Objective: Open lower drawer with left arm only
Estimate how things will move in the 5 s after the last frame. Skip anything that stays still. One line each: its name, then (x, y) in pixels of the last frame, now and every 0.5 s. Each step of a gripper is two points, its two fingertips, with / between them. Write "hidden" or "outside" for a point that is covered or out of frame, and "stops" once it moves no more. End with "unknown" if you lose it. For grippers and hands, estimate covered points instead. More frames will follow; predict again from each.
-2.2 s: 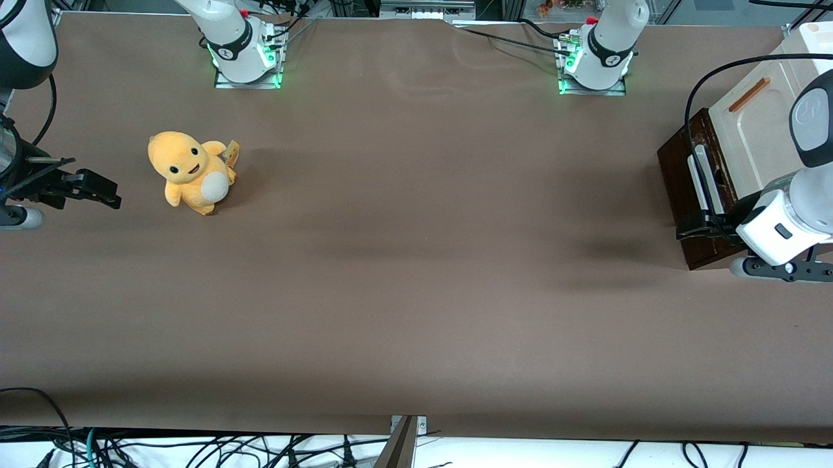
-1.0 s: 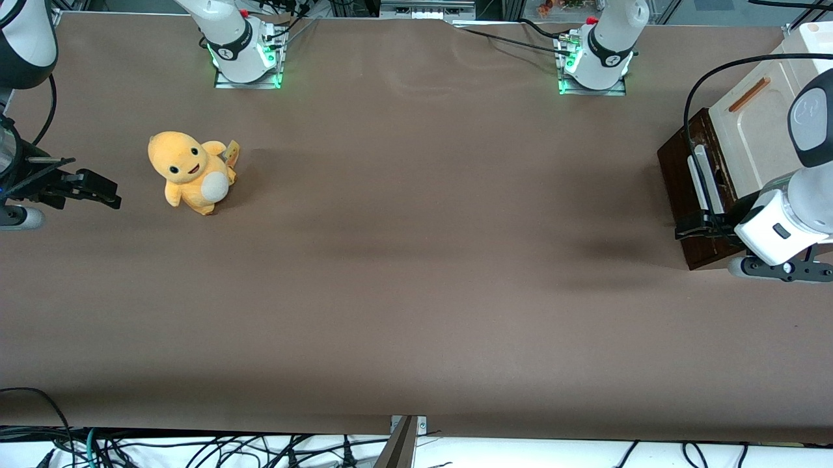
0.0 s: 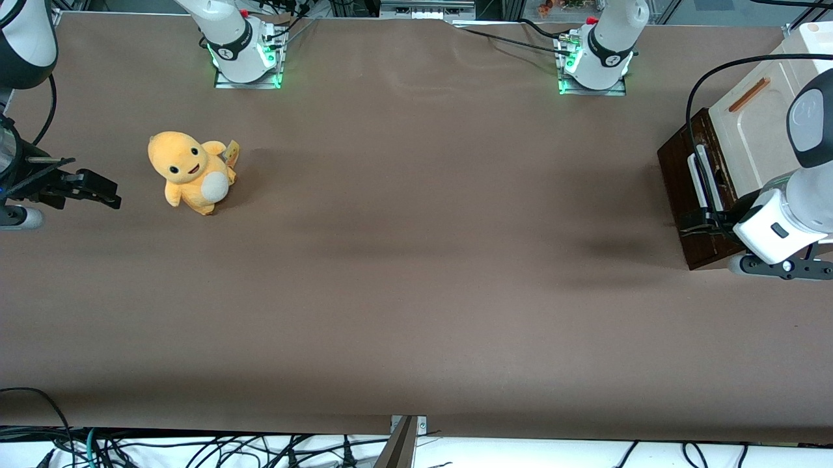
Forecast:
gripper: (683, 230)/(732, 234) (684, 230)/(734, 234) (682, 223)/(733, 223) (653, 214)/(705, 206) (646, 208)/(692, 196) (660, 206)/(700, 189) (660, 201)/(693, 184) (661, 199)/(692, 185) (672, 201)/(700, 189) (684, 202)/(711, 192) (686, 202)/(713, 192)

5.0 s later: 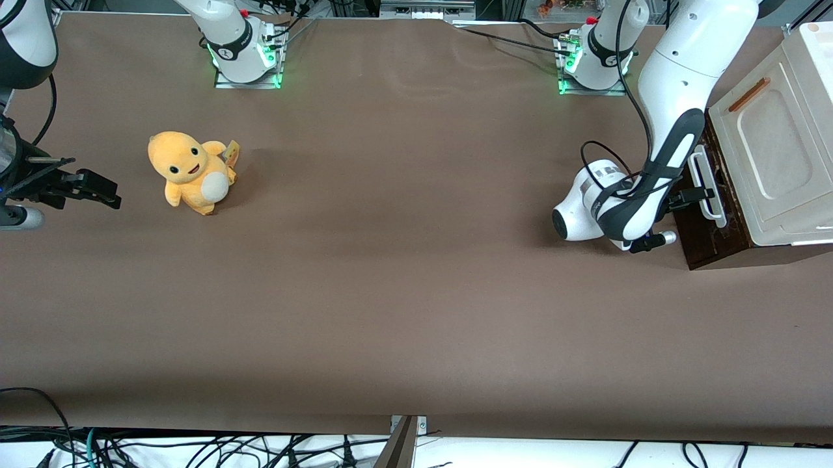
dark wooden drawer with white handle: (724, 187) (724, 187) (724, 187) (724, 187) (724, 187) (723, 187) (718, 187) (713, 186) (708, 186) stops
gripper: (686, 202)/(713, 192) (691, 200)/(713, 192) (696, 199)/(712, 192) (700, 197)/(710, 193) (703, 196)/(709, 194) (703, 196)/(709, 194) (694, 195)/(700, 193) (689, 196)/(695, 193) (683, 196)/(688, 193) (679, 195)/(684, 193) (674, 195)/(680, 193)

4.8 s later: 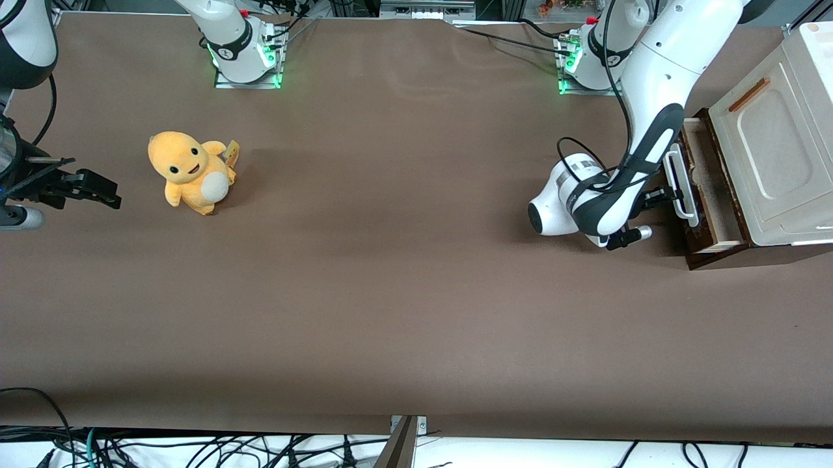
gripper: (676, 195)/(682, 193) (671, 195)/(677, 193) (668, 194)/(673, 191) (660, 191)/(666, 188) stops

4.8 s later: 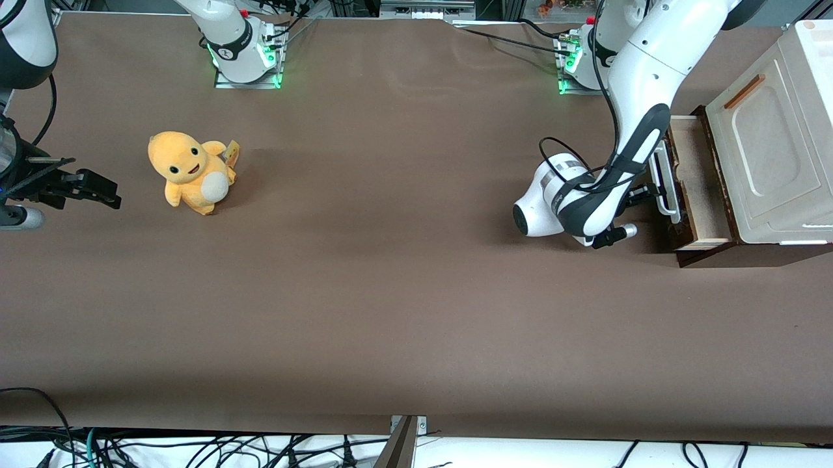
gripper: (659, 192)/(664, 189) (651, 188)/(665, 180) (648, 190)/(667, 180) (632, 193)/(659, 180) (613, 199)/(644, 184) (604, 205)/(640, 192) (605, 211)/(647, 200) (623, 209)/(672, 201) (641, 204)/(695, 199) (662, 204)/(718, 201) (680, 208)/(737, 206)

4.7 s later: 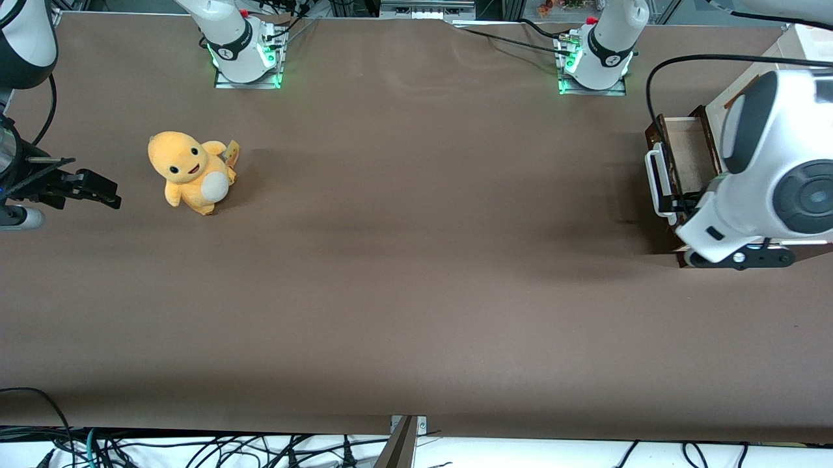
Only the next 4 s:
gripper: (673, 204)/(730, 201) (682, 213)/(737, 211) (690, 224)/(743, 227) (684, 238)/(736, 242) (684, 246)/(736, 250) (679, 248)/(730, 253) (684, 252)/(734, 256) (684, 259)/(734, 263) (682, 259)/(731, 262)

